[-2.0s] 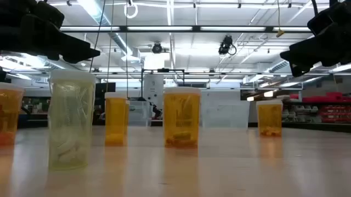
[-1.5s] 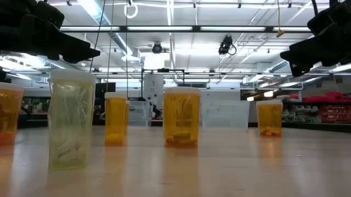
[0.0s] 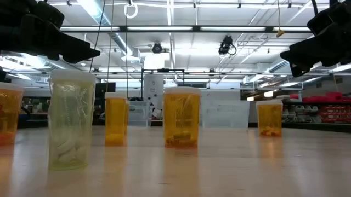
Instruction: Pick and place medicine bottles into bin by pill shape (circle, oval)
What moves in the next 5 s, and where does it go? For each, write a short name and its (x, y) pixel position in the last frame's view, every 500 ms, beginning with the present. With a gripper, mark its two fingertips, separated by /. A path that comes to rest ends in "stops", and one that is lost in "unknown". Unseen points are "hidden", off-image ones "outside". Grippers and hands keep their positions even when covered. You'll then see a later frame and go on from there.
robot's right gripper: (287, 53)/(279, 59) (287, 53)/(279, 59) (287, 53)/(279, 59) (287, 53)/(279, 59) (287, 53)/(279, 59) (287, 53)/(279, 59) (287, 53)/(279, 59) (287, 53)/(279, 59) (286, 51)/(278, 59) (287, 49)/(279, 57) (284, 39)/(277, 49)

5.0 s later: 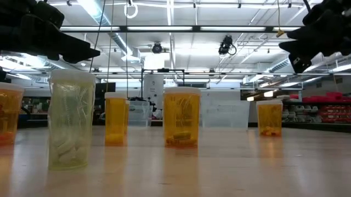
robot's right gripper: (284, 39)/(277, 49) (270, 19)/(265, 28) outside/(254, 6) outside/(249, 2) (257, 8)/(251, 19) (253, 18)/(246, 32) (242, 5)/(235, 19) (248, 26)/(239, 35) (254, 49)/(243, 55) (266, 65)/(251, 69) (272, 85)/(255, 86)

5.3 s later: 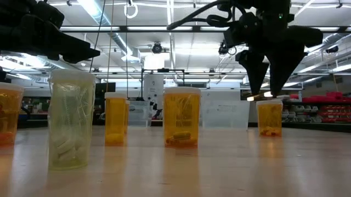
amber pill bottle with round pills: (270, 118) (271, 118) (272, 118) (274, 118) (265, 101) (248, 83) (231, 71) (226, 76) (225, 81) (217, 85) (209, 89)
robot's right gripper: (273, 96)/(255, 95) (278, 113)/(259, 110) (273, 119)/(259, 116) (277, 118)/(266, 117) (270, 103)/(260, 104) (250, 78)/(242, 82) (228, 67)/(225, 72) (223, 75)/(224, 78) (223, 81)/(226, 82) (204, 78)/(207, 79) (205, 93)/(209, 94)

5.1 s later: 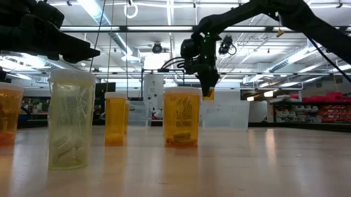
amber pill bottle with round pills: (208, 90) (208, 106) (208, 118) stops
robot's right gripper: (205, 96)/(209, 97) (208, 110)/(211, 111) (204, 116)/(207, 116) (204, 116)/(207, 116) (206, 116)/(210, 116) (205, 94)/(210, 96) (200, 74)/(205, 76) (190, 65)/(194, 69) (187, 68)/(187, 74) (191, 66)/(186, 75) (185, 48)/(181, 60)

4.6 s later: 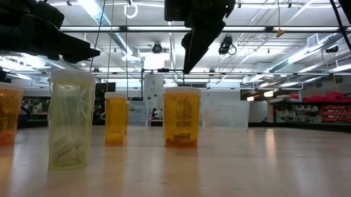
amber pill bottle with oval capsules: (182, 117) (182, 117) (182, 117) (182, 117) (182, 117) (182, 117) (182, 117) (183, 117) (184, 117) (181, 106) (175, 89)
robot's right gripper: (192, 63)/(187, 73) (180, 37)/(176, 51) (162, 31)/(156, 45) (166, 33)/(148, 50) (183, 62)/(157, 74) (194, 94)/(157, 94) (194, 98)/(156, 97) (203, 130)/(164, 123) (197, 129)/(167, 124) (194, 128)/(170, 124) (183, 97)/(163, 97)

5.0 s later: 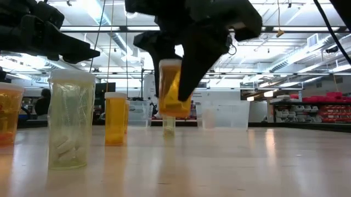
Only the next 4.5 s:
amber pill bottle with oval capsules: (175, 89) (173, 65) (177, 61) (180, 57) (186, 56) (201, 67) (213, 81) (222, 88) (228, 100) (224, 111)
robot's right gripper: (183, 97)/(163, 97) (179, 73)/(164, 76) (171, 56)/(163, 60) (175, 56)/(172, 61) (183, 60)/(183, 64) (197, 71)/(200, 73) (210, 83)/(212, 85) (220, 91)/(222, 93) (224, 104)/(226, 105) (220, 111)/(223, 113)

